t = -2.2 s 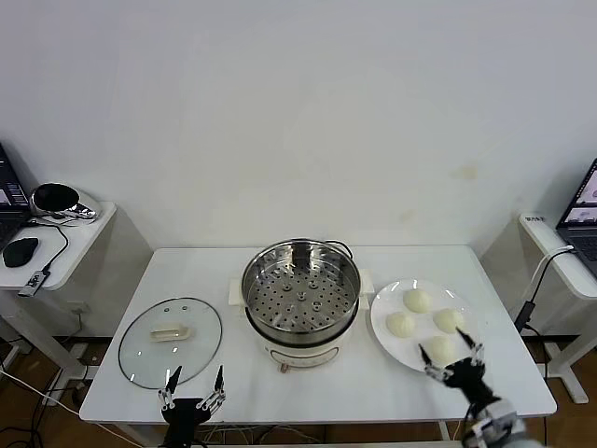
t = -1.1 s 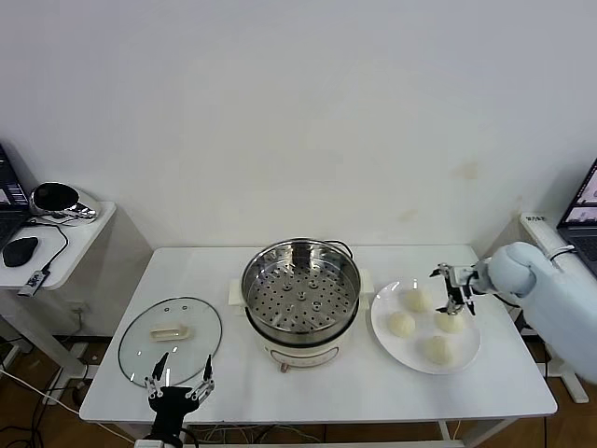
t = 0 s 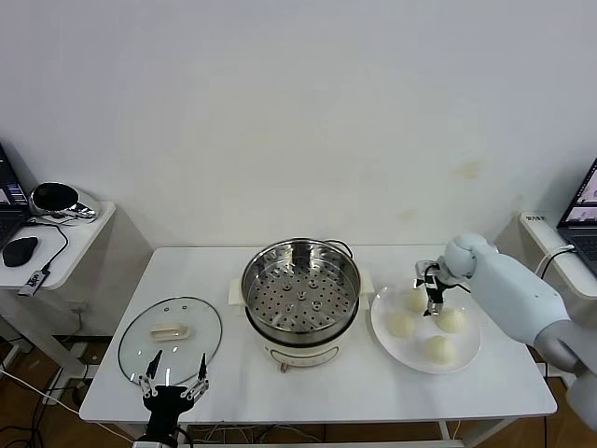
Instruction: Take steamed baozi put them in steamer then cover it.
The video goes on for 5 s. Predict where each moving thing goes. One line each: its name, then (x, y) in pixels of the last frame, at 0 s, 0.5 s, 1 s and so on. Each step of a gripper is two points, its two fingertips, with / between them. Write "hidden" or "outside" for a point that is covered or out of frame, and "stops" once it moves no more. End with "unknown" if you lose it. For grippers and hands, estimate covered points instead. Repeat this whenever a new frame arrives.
white baozi: (417, 300) (417, 299) (387, 283) (350, 264) (312, 245) (309, 254) (305, 264) (301, 273) stops
robot's left gripper: (163, 348)/(206, 351) (162, 349)/(205, 352) (166, 345)/(208, 349) (163, 341)/(206, 344) (152, 340)/(196, 342) (148, 340)/(192, 341) (146, 339)/(191, 340) (149, 333)/(194, 335) (150, 331)/(195, 334) (144, 334)/(189, 337) (137, 335)/(183, 337)
robot's right gripper: (418, 288)/(423, 313) (421, 288)/(425, 307) (414, 248)/(420, 268) (353, 217)/(364, 239) (298, 243)/(318, 259) (291, 262)/(313, 272) (290, 258)/(321, 270) (340, 231)/(366, 256) (413, 264)/(428, 297) (422, 295)/(434, 327) (406, 305)/(415, 336)

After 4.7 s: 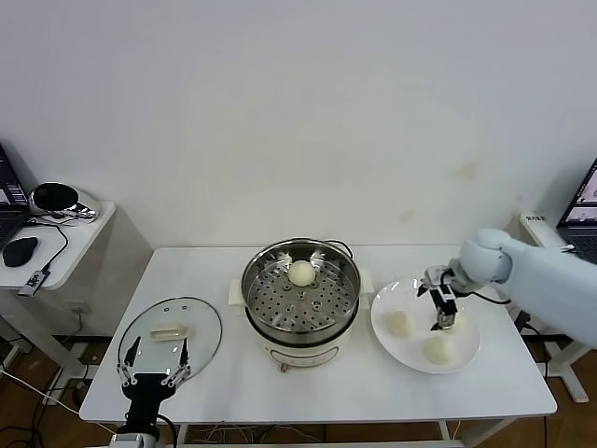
white baozi: (400, 324) (400, 324) (400, 323) (403, 312) (399, 276) (339, 268) (291, 272) (271, 288) stops
robot's right gripper: (417, 301)/(427, 332) (401, 305)/(410, 335) (398, 312)/(404, 336) (407, 299)/(413, 321) (394, 250)/(400, 275) (327, 246)/(330, 271) (285, 265)/(285, 290) (272, 278)/(271, 302) (282, 256)/(283, 289) (368, 254)/(378, 288) (432, 293)/(445, 328)

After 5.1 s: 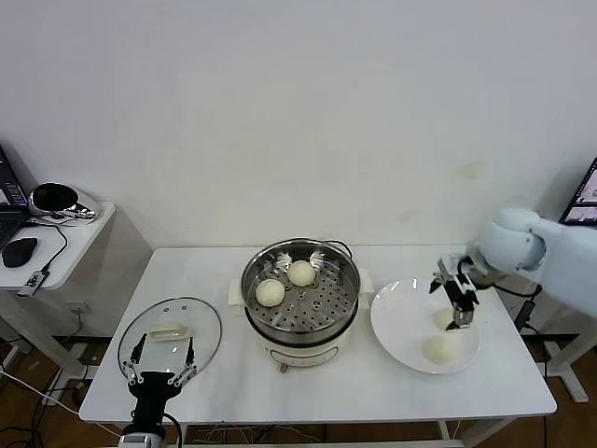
white baozi: (439, 349) (439, 349) (439, 349) (439, 349) (440, 329) (405, 276) (342, 267) (298, 297) (294, 312) (296, 317) (296, 317)
robot's left gripper: (147, 332)/(192, 335) (143, 334)/(188, 337) (140, 334)/(186, 337) (141, 335)/(187, 337) (141, 332)/(187, 334) (140, 328)/(187, 331) (131, 327)/(178, 329) (127, 326)/(175, 327) (127, 327)/(174, 328) (127, 327)/(175, 328) (130, 323)/(178, 325)
robot's right gripper: (436, 301)/(449, 336) (440, 326)/(453, 359) (434, 333)/(445, 365) (434, 339)/(442, 361) (435, 318)/(442, 338) (400, 249)/(408, 270) (319, 260)/(334, 280) (284, 298)/(305, 312) (285, 311)/(308, 321) (279, 307)/(312, 323) (311, 263)/(341, 287)

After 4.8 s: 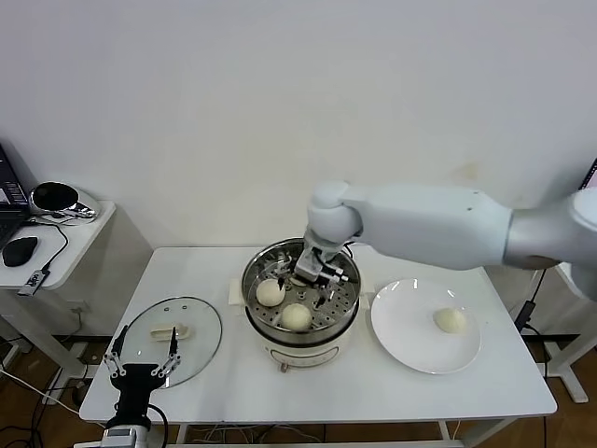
white baozi: (450, 320) (450, 320) (450, 320) (450, 320) (450, 318) (452, 314) (453, 310) (423, 299) (373, 283) (323, 267) (325, 286)
robot's left gripper: (127, 324)/(175, 326) (137, 322)/(184, 325) (145, 324)/(190, 328) (140, 326)/(186, 330) (135, 326)/(181, 330) (135, 328)/(181, 331) (134, 326)/(181, 329) (142, 321)/(188, 325) stops
robot's right gripper: (288, 283)/(321, 303) (367, 244)/(388, 274) (441, 267)/(454, 300) (458, 295)/(469, 326) (448, 302)/(457, 332) (448, 306)/(455, 331) (450, 306)/(456, 328) (437, 262)/(442, 286) (371, 235)/(373, 261) (327, 257)/(328, 284) (328, 275)/(329, 301)

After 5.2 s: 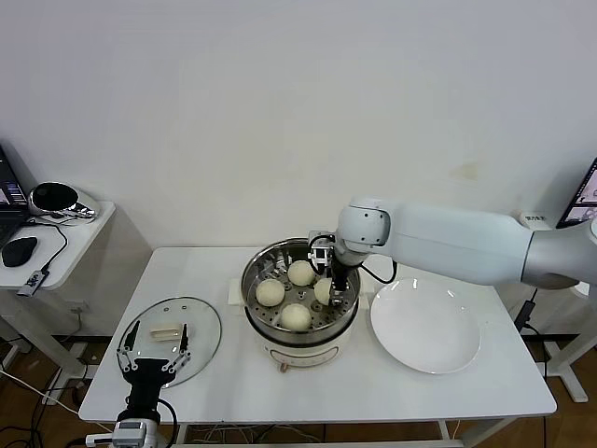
robot's left gripper: (140, 319)/(186, 322) (140, 320)/(186, 323) (137, 318)/(184, 322) (143, 323)/(189, 326) (139, 324)/(184, 331) (141, 330)/(164, 351) (159, 318)/(167, 340) (163, 308)/(168, 330) (163, 299)/(168, 321) (164, 305)/(167, 316) (159, 307)/(160, 309)
robot's right gripper: (331, 279)/(332, 305) (336, 270)/(336, 303) (336, 250)/(330, 285) (350, 213)/(327, 245) (461, 232)/(421, 245) (545, 289)/(497, 290) (569, 317)/(518, 313) (579, 325)/(526, 320) (578, 329)/(525, 325) (572, 330)/(521, 326) (562, 328)/(512, 325)

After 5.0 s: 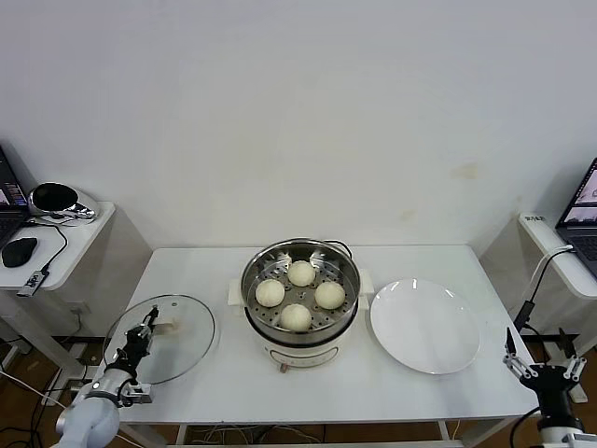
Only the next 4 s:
glass lid with cream handle: (160, 339) (140, 318) (168, 284) (234, 274) (271, 278) (298, 283) stops
robot's left gripper: (159, 307)/(160, 309) (125, 285)/(126, 287) (149, 244)/(151, 247) (228, 233)/(229, 236) (279, 238)/(279, 241) (293, 242)/(293, 245) (298, 245)/(298, 248) (298, 248)/(298, 251) (291, 240)/(294, 259)
robot's right gripper: (562, 328)/(512, 325) (549, 326)/(500, 324) (530, 324)/(482, 324) (515, 324)/(469, 324) (511, 327)/(466, 327) (509, 329)/(464, 330) stops

